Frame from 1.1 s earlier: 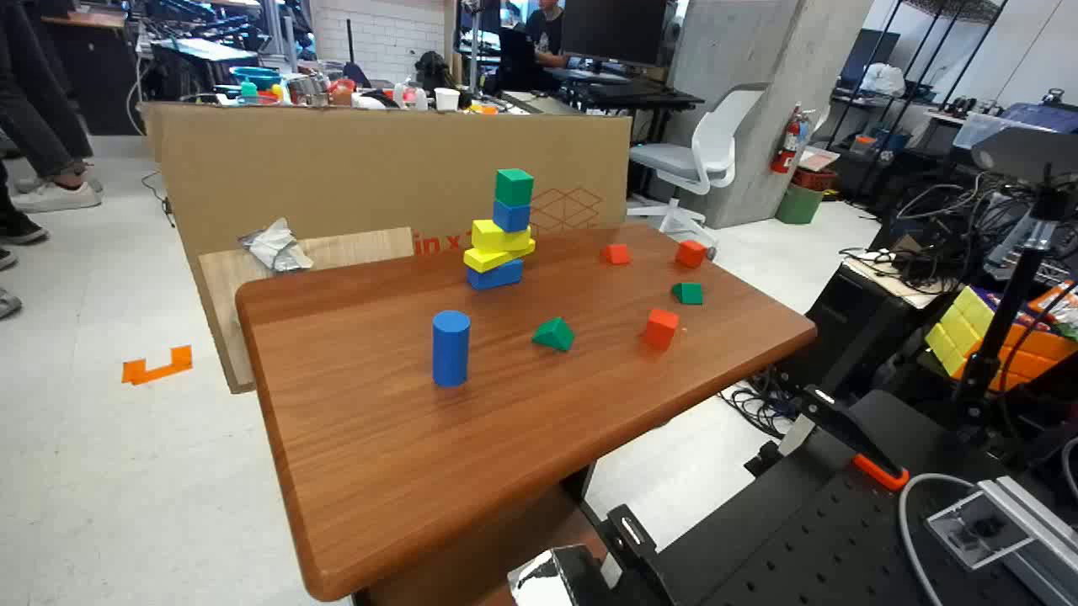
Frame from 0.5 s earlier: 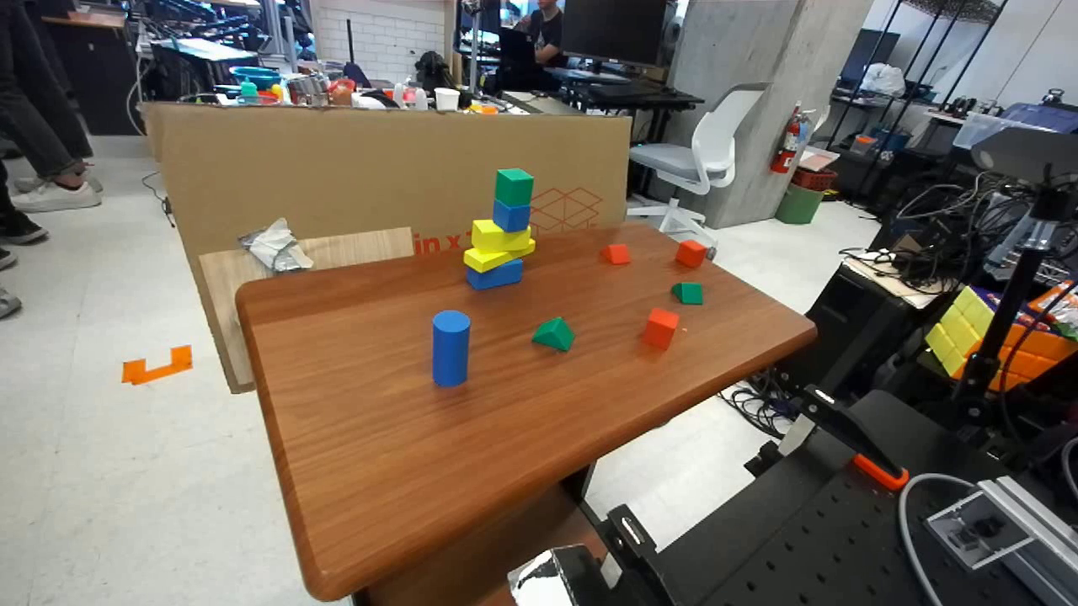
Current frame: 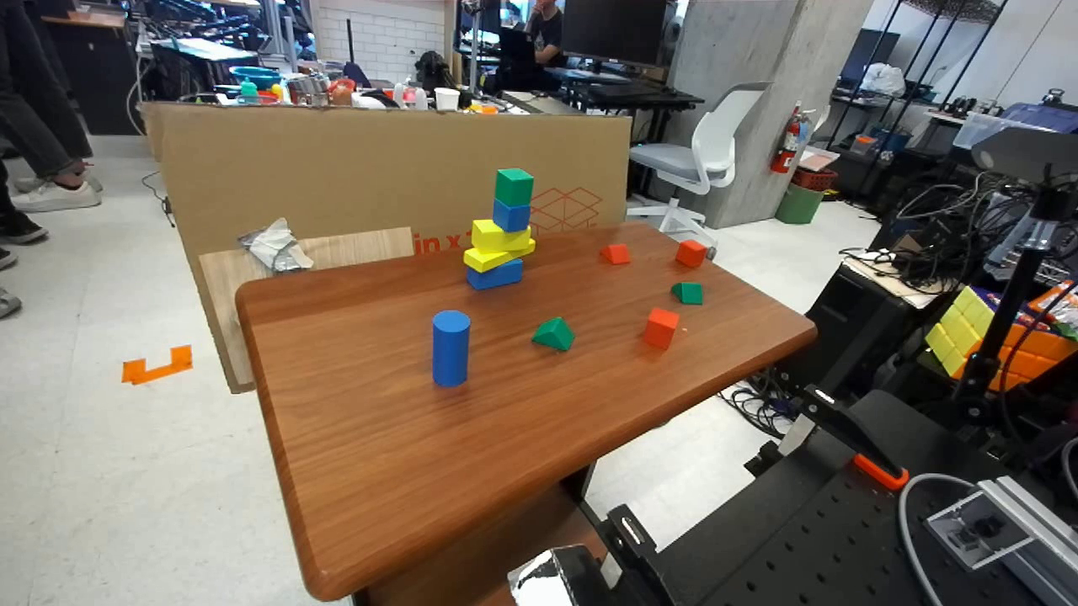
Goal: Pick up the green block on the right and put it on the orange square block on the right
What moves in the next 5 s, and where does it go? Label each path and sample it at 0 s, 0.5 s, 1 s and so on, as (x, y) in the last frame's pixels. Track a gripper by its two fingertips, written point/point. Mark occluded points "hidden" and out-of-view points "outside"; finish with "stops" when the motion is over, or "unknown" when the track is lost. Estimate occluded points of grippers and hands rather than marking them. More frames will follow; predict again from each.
green triangular block: (687, 293) (687, 293) (687, 293) (687, 293) (687, 293) (687, 293) (688, 293) (692, 293) (692, 290) (694, 265) (703, 239)
gripper: outside (788, 54)/(724, 71) (716, 160)/(666, 184) (696, 211)/(652, 235) (704, 247)/(657, 262) (717, 271)/(666, 283) (721, 283)/(669, 295) (711, 296)/(678, 303) (704, 293)/(684, 298) (702, 271)/(683, 276) (715, 238)/(697, 242)

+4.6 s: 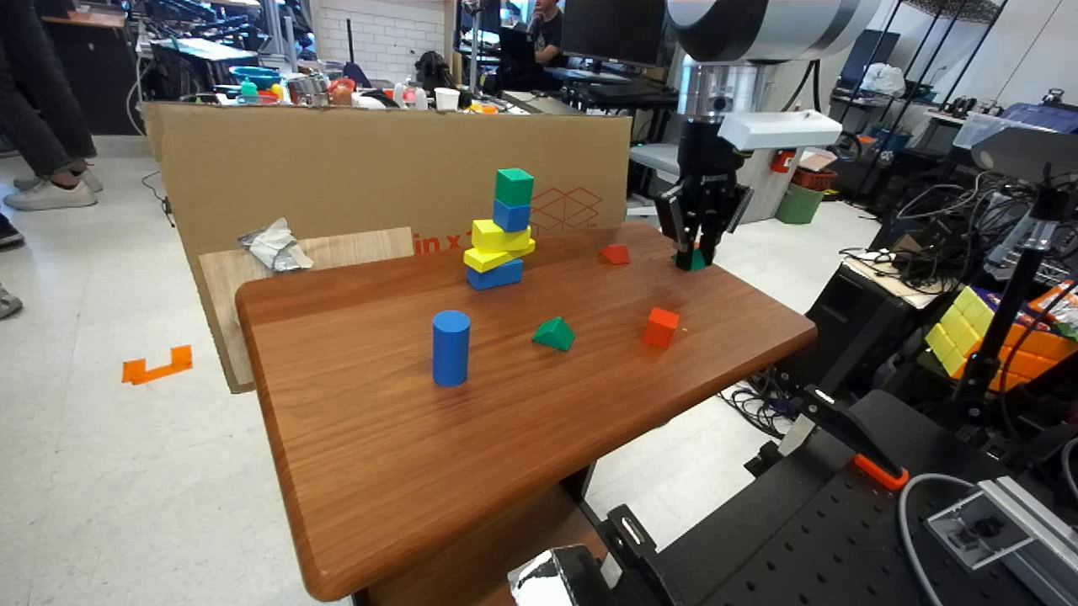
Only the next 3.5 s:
green triangular block: (694, 259) (706, 234) (718, 209) (715, 219) (696, 241) (690, 241) stops
gripper: (703, 264)/(684, 269) (718, 232)/(701, 236) (725, 213)/(709, 217) (723, 221)/(709, 226) (703, 242)/(690, 248) (697, 243)/(684, 248) (705, 234)/(675, 246) (692, 200)/(656, 213)

